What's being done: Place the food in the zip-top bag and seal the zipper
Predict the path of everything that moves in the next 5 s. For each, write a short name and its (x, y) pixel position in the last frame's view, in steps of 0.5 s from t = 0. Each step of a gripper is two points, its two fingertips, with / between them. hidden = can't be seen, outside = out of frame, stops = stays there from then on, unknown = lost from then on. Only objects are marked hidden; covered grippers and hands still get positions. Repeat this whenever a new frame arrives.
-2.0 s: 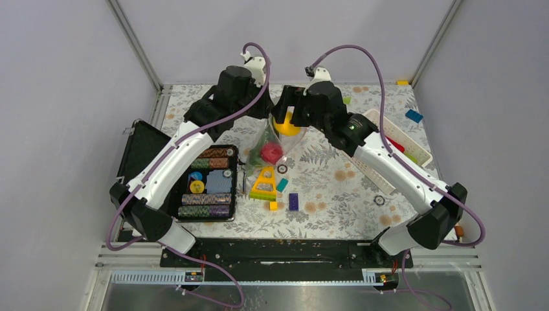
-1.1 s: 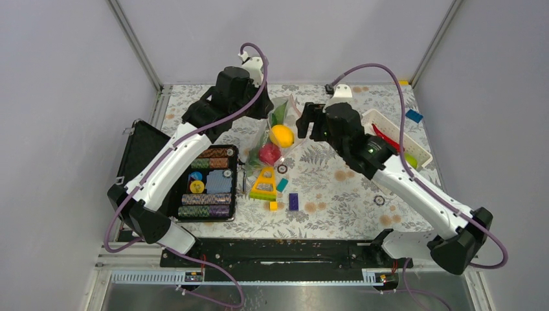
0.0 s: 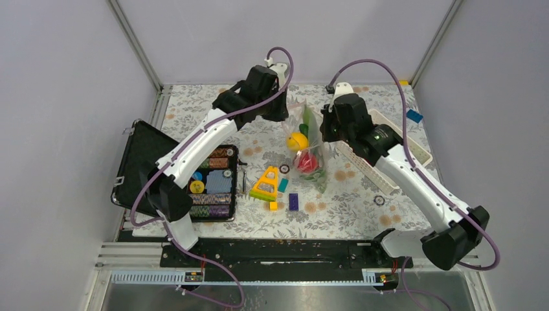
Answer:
clear zip-top bag: (305, 144) (299, 140) (290, 127) (280, 120) (276, 123) stops
yellow lemon: (298, 142) (291, 139) (281, 129) stops
round red fruit: (307, 163) (301, 159) (288, 149) (271, 138) (264, 135) stops
green leafy vegetable: (311, 149) (299, 143) (283, 129) (274, 119) (273, 120) (267, 121) stops
teal block: (283, 185) (283, 185) (279, 183) (272, 180) stops
robot's left gripper: (287, 114)/(287, 114) (278, 125)/(279, 125) (272, 101)/(272, 101) (268, 80)/(269, 81) (278, 95)/(278, 95) (283, 96)/(283, 96) (284, 92)/(284, 92) (284, 97)/(284, 97) stops
robot's right gripper: (321, 128)/(321, 128) (314, 134)/(322, 133) (325, 125)/(349, 122) (355, 124)/(377, 132) (360, 135)/(379, 150) (356, 144)/(375, 157) (355, 148)/(371, 158) (355, 149)/(368, 157) (348, 154)/(367, 157) (357, 159)/(379, 158) (355, 159)/(376, 160)

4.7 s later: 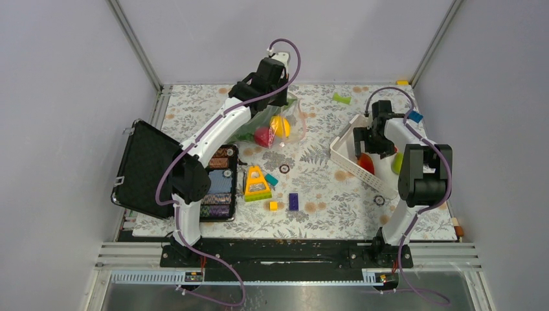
clear zip-top bag: (273, 123) (272, 124) (274, 126) (279, 127) (279, 128) (286, 130) (298, 132) (310, 139) (318, 145) (305, 139) (297, 134)
yellow lemon: (280, 126) (278, 128) (281, 131) (287, 133) (289, 135) (296, 133) (308, 130) hidden hidden hidden (305, 134)
round red fruit: (263, 137) (262, 138) (263, 139) (268, 141) (270, 141) (279, 142) (295, 145) (312, 149) (325, 152) (309, 152) (297, 152)
green leafy vegetable: (263, 121) (263, 122) (268, 123) (276, 125) (277, 126) (280, 130) (288, 135) (305, 146) (317, 155) (298, 151) (284, 149)
red-orange mango: (365, 163) (367, 164) (372, 157) (340, 143) (303, 132) (299, 122) (307, 115) (312, 128) (314, 140) (298, 135) (287, 132)
robot's left gripper: (284, 97)/(284, 97) (283, 100)/(284, 100) (286, 99)/(286, 99) (296, 103)/(296, 104) (296, 104)/(296, 104) (296, 105)/(297, 105) (301, 98)/(302, 98) (302, 103)/(302, 103) (294, 111)/(295, 111) (289, 102)/(290, 102) (288, 102)/(289, 102)
robot's right gripper: (358, 158)/(380, 157) (356, 163)/(375, 165) (366, 150)/(379, 151) (337, 133)/(348, 131) (287, 126)/(296, 121) (295, 117)/(306, 116) (302, 99)/(316, 100) (306, 114)/(321, 114) (304, 126)/(322, 125) (291, 124)/(316, 117) (342, 117)/(368, 119)

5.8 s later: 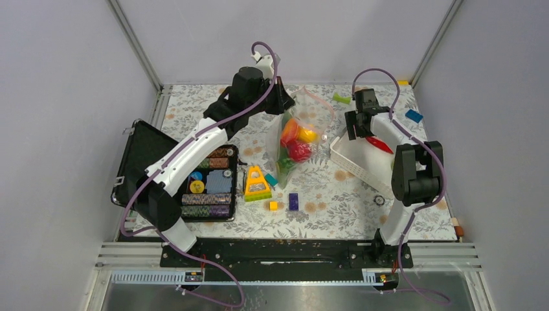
green pear: hidden hidden (401, 164) hidden hidden (415, 163) (407, 163) (401, 164) (396, 168) (392, 171) (380, 169)
robot's left gripper: (294, 102)/(294, 102) (296, 105)/(296, 105) (293, 108)/(293, 108) (293, 108)/(293, 108) (294, 108)/(294, 108) (294, 107)/(294, 107) (291, 106)/(292, 106) (290, 108)/(291, 108) (288, 107)/(289, 107) (287, 109)/(287, 109) (286, 111)/(286, 111)
robot's right gripper: (356, 138)/(376, 134) (359, 131)/(378, 126) (383, 149)/(400, 135) (395, 160)/(407, 143) (402, 164)/(412, 150) (372, 162)/(380, 149) (348, 124)/(362, 116) (350, 109)/(366, 105) (346, 165)/(362, 158) (354, 165)/(357, 163) (337, 134)/(342, 135)

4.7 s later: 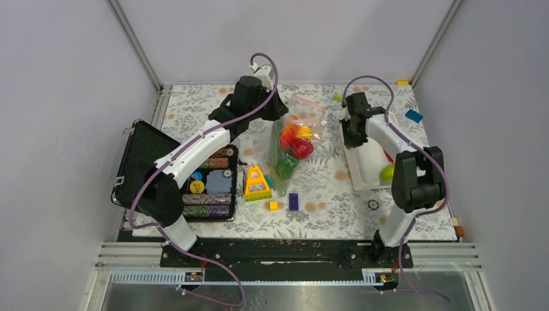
clear zip-top bag: (295, 140) (295, 140) (295, 138) (297, 125) (297, 116) (294, 123) (291, 131) (290, 134) (287, 136) (292, 138) (299, 135)
yellow lemon: (304, 134) (304, 134) (304, 133) (304, 122) (304, 115) (304, 122) (304, 130) (304, 134) (302, 134) (308, 136) (314, 135)
round red fruit: (302, 148) (302, 148) (301, 147) (297, 139) (293, 133) (291, 139) (290, 144) (290, 147) (293, 149) (296, 153) (298, 153)
green leafy vegetable: (280, 156) (280, 156) (281, 154) (283, 133) (283, 120) (282, 128) (280, 136) (279, 139) (275, 141) (282, 141) (288, 139)
red-orange mango: (289, 135) (289, 135) (289, 134) (287, 123) (286, 115) (286, 120) (287, 124) (287, 127) (285, 131) (288, 134) (289, 134)
green pear: (389, 173) (373, 167) (373, 167) (372, 167) (366, 161) (347, 134) (328, 108) (310, 109) (311, 118) (309, 134) (306, 140)
robot's left gripper: (287, 109)/(287, 109) (286, 111)/(286, 111) (285, 111)/(285, 111) (284, 105)/(284, 105) (290, 92)/(290, 92) (292, 100)/(293, 100) (295, 100)/(296, 101) (297, 102)/(298, 102) (299, 105)/(300, 105) (300, 106)/(301, 106) (297, 102)/(297, 102)
robot's right gripper: (348, 148)/(350, 148) (330, 125)/(345, 129) (361, 137)/(384, 146) (361, 159)/(383, 167) (359, 166)/(378, 172) (366, 147)/(383, 153) (325, 115)/(339, 112) (301, 112)/(315, 112) (297, 122)/(313, 121) (300, 122)/(323, 121) (311, 125)/(334, 116)

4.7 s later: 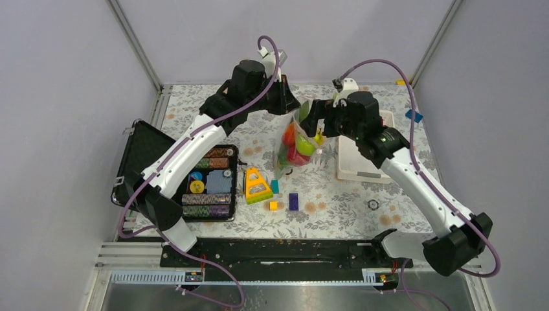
clear zip-top bag: (298, 139) (300, 131) (300, 131) (299, 131) (299, 130) (299, 131) (299, 130) (298, 129) (296, 129) stops
yellow lemon: (314, 138) (313, 132) (313, 131) (312, 130) (313, 128) (313, 129) (313, 127) (313, 125) (312, 126) stops
green leafy vegetable: (290, 140) (287, 137) (284, 140) (282, 143) stops
green pear: (306, 143) (306, 138) (306, 137) (307, 135) (310, 132) (310, 133) (310, 131) (309, 129) (307, 130) stops
red chili pepper: (383, 140) (383, 142) (383, 142) (383, 142) (383, 142) (383, 142) (383, 141) (383, 141) (374, 134) (351, 117) (327, 99)
robot's left gripper: (299, 104)/(299, 104) (295, 101)/(295, 101) (293, 103)/(294, 103) (290, 101)/(291, 101) (291, 101)/(292, 101) (291, 102)/(292, 102) (291, 100)/(291, 100) (293, 96)/(293, 96) (293, 95)/(293, 95) (292, 95)/(292, 95) (288, 96)/(289, 96)
robot's right gripper: (301, 124)/(323, 121) (332, 117)/(357, 115) (359, 149)/(382, 157) (364, 157)/(388, 159) (366, 157)/(382, 159) (370, 157)/(382, 158) (374, 153)/(386, 155) (378, 151)/(384, 152) (379, 153)/(385, 154) (371, 143)/(376, 145) (326, 126)/(331, 124)

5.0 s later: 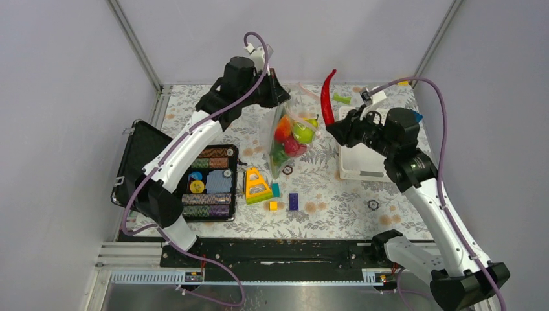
clear zip-top bag: (293, 129) (293, 131) (296, 135) (302, 137) (308, 137) (315, 132) (312, 132) (307, 138) (310, 142) (311, 146) (312, 148)
yellow lemon: (309, 127) (306, 128) (306, 135) (312, 138) (316, 139) (323, 131) (323, 134) (322, 148) (322, 151) (321, 153) (321, 155)
round red fruit: (293, 146) (292, 148) (291, 154) (294, 154) (300, 151) (306, 147) (305, 148) (303, 157) (303, 162) (301, 165) (300, 168)
green leafy vegetable: (279, 141) (279, 141) (283, 140) (292, 138) (301, 138) (307, 135) (304, 138) (297, 144) (303, 145) (308, 148) (314, 151)
red-orange mango: (283, 129) (281, 130) (284, 136) (289, 138) (295, 139) (300, 136) (299, 136) (295, 141) hidden hidden hidden
green pear: (304, 131) (300, 135) (299, 144) (302, 150) (307, 153) (316, 149) (316, 148) (315, 153) (311, 155) (306, 157) (303, 159)
red chili pepper: (327, 99) (314, 101) (310, 134) (309, 136) (310, 133) (312, 129) (313, 127) (315, 130) (317, 135) (318, 139) (318, 142)
robot's left gripper: (288, 96)/(289, 96) (286, 98)/(286, 98) (293, 105)/(294, 105) (298, 105)/(298, 106) (308, 117)/(309, 118) (314, 115)/(314, 115) (311, 114)/(311, 114) (311, 109)/(312, 109) (312, 114)/(313, 114) (311, 122)/(312, 122) (304, 120)/(318, 138)
robot's right gripper: (326, 126)/(331, 124) (319, 124)/(324, 121) (322, 162)/(326, 159) (309, 167)/(312, 168) (312, 144)/(315, 148) (314, 133)/(318, 136) (318, 135)/(322, 137) (311, 136)/(330, 138) (322, 134)/(344, 127) (327, 127)/(349, 122) (335, 128)/(335, 128)

